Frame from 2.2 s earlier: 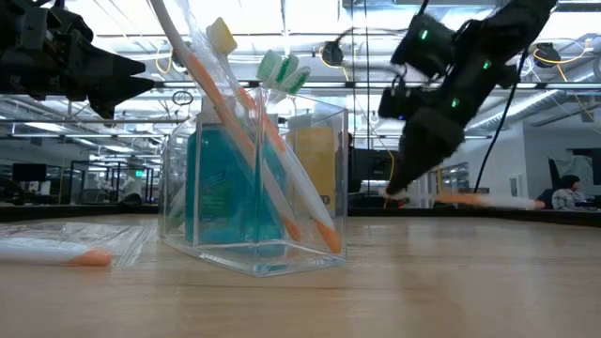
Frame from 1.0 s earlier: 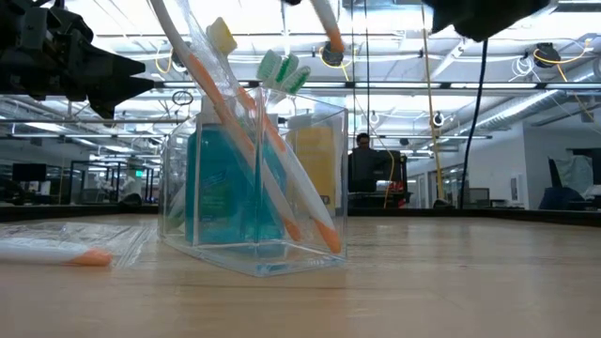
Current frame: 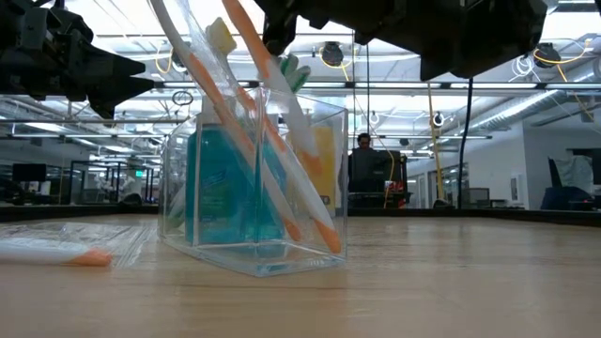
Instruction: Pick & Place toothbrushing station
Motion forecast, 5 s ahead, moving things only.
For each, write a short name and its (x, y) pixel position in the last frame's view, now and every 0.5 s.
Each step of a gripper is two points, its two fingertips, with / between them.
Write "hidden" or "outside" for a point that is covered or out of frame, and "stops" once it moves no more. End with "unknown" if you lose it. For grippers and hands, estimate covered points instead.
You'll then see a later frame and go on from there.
wrapped orange and white toothbrush: (262, 58) (262, 83) (254, 110) stops
wrapped orange and white toothbrush: (45, 252) (45, 252) (45, 252) (45, 252) (45, 252) (45, 252) (45, 252) (45, 252) (45, 252) (41, 251) (35, 163)
robot's left gripper: (155, 83)/(146, 68) (155, 83)/(146, 68) (155, 83)/(146, 68) (155, 83)/(146, 68) (155, 66)/(145, 47) (137, 26)/outside (90, 58)/(57, 11) outside outside outside outside
robot's right gripper: outside outside outside/(216, 24) outside outside outside outside outside outside stops

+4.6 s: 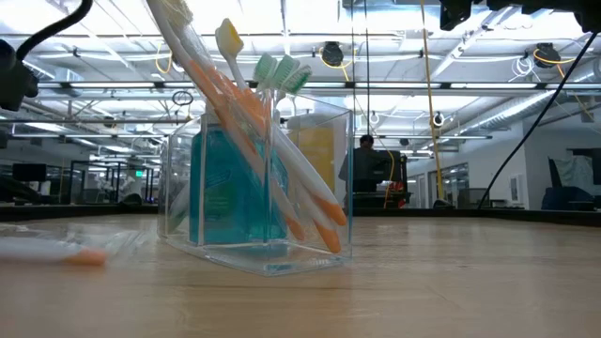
wrapped orange and white toothbrush: (39, 251) (33, 131) hidden hidden (291, 3) (311, 15) (315, 25) (316, 26) (323, 24) (338, 19) (363, 10)
robot's left gripper: outside outside outside outside (207, 17)/(206, 10) (254, 25)/(254, 19) (252, 37)/(253, 31) (253, 40)/(254, 35) (265, 29)/(265, 21) outside outside
robot's right gripper: outside outside outside outside/(386, 12) outside (342, 45)/(339, 41) (345, 45)/(344, 44) (346, 40)/(345, 39) (357, 64)/(357, 64) (342, 85)/(342, 86) (351, 52)/(352, 52)

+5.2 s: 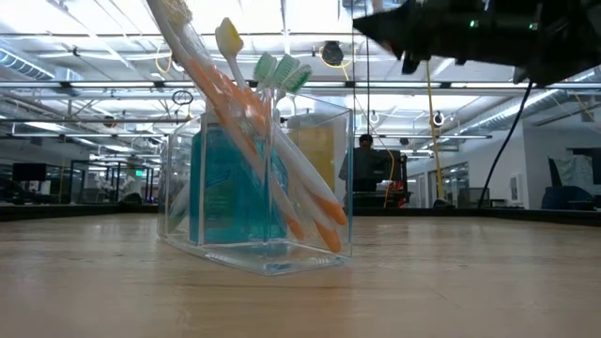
wrapped orange and white toothbrush: (377, 6) hidden hidden hidden hidden (351, 17) (360, 26) (358, 26) (356, 26) (358, 34) (356, 20)
robot's right gripper: (356, 23)/(356, 23) outside outside outside (354, 56)/(354, 58) (380, 41)/(382, 53) outside/(380, 10) outside outside (352, 10)/(352, 11) outside

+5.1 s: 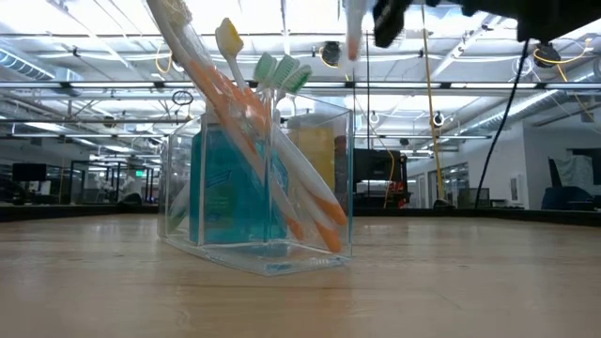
wrapped orange and white toothbrush: (254, 110) (254, 110) (254, 118) (254, 126) stops
wrapped orange and white toothbrush: (354, 15) (305, 36) (306, 72) (307, 109) (295, 109) (283, 109) stops
robot's left gripper: outside outside outside outside outside outside (173, 34)/(160, 8) (160, 69)/(140, 46) (163, 72)/(146, 52) (163, 76)/(143, 56) (163, 91)/(145, 72)
robot's right gripper: outside outside (282, 58)/(282, 61) (287, 70)/(284, 81) outside/(297, 32) outside outside outside/(507, 29) (488, 42)/(466, 60) (477, 71)/(461, 86) (468, 86)/(457, 99)

